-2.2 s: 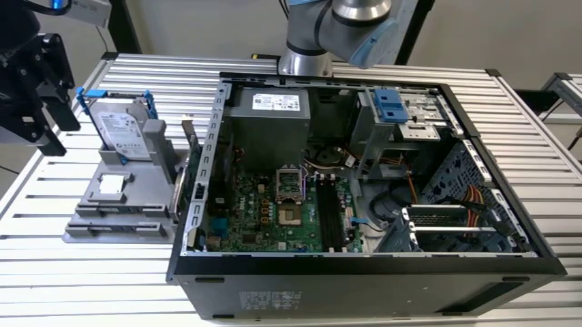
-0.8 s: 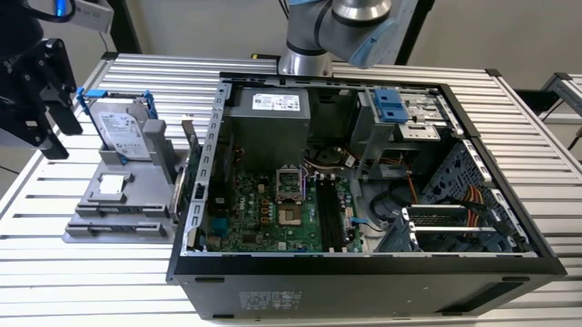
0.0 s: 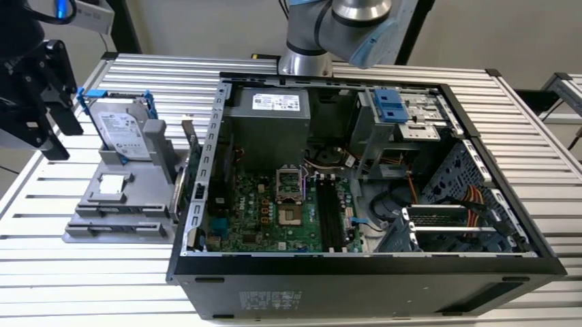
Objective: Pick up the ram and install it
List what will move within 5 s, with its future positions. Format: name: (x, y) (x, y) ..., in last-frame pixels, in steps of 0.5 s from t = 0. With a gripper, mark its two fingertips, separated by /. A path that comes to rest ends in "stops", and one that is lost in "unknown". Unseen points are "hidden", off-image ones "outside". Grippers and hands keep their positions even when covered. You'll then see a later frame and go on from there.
gripper: (76, 113)/(46, 165) (77, 114)/(47, 166) (77, 115)/(48, 167) (78, 116)/(49, 168) (78, 117)/(49, 168) (79, 118)/(50, 169) (79, 119)/(50, 170) (80, 120)/(51, 171) stops

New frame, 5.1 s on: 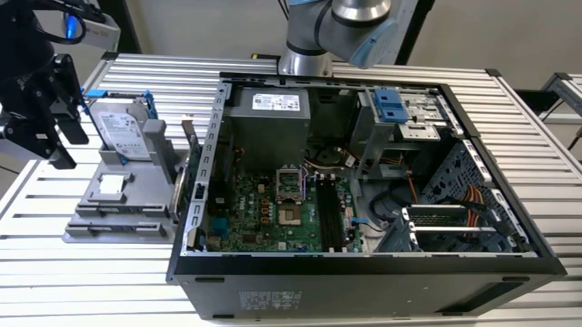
gripper: (82, 123)/(54, 174) (82, 124)/(54, 175) (83, 125)/(56, 176) (85, 128)/(58, 179) (87, 131)/(60, 182) (89, 134)/(62, 185) (90, 137)/(64, 188) (91, 138)/(65, 189) (91, 139)/(65, 190) stops

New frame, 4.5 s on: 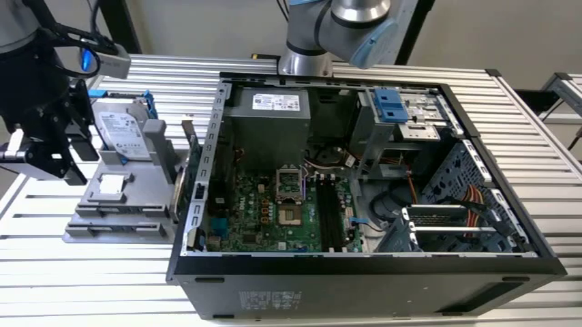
gripper: (92, 141)/(67, 192) (94, 143)/(68, 193) (95, 145)/(70, 195) (96, 147)/(72, 198) (97, 150)/(73, 199) (98, 151)/(74, 201) (98, 151)/(75, 201) (99, 153)/(76, 203) (100, 155)/(77, 204) stops

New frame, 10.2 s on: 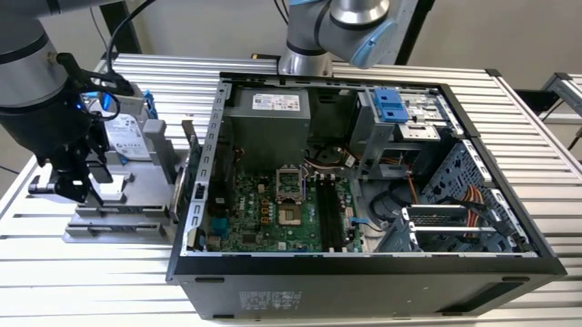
gripper: (106, 165)/(85, 214) (107, 166)/(86, 215) (107, 167)/(87, 216) (108, 168)/(87, 217) (108, 168)/(87, 217) (109, 170)/(89, 219) (110, 173)/(90, 222) (111, 179)/(91, 228) (111, 185)/(91, 235) (113, 189)/(94, 238) (114, 191)/(95, 240)

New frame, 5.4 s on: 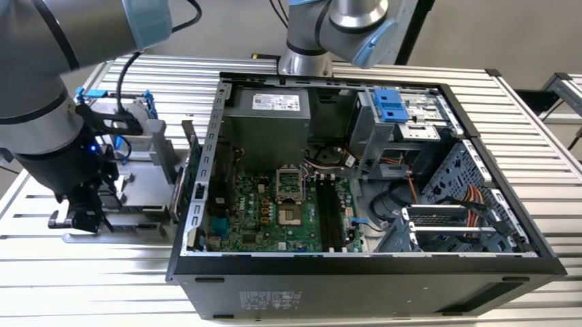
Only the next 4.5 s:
gripper: (115, 192)/(97, 242) (116, 194)/(98, 243) (117, 195)/(99, 244) (118, 197)/(101, 245) (119, 198)/(102, 246) (120, 200)/(104, 248) (121, 201)/(104, 249) (121, 202)/(105, 249) (121, 202)/(105, 250) (119, 212)/(109, 241)

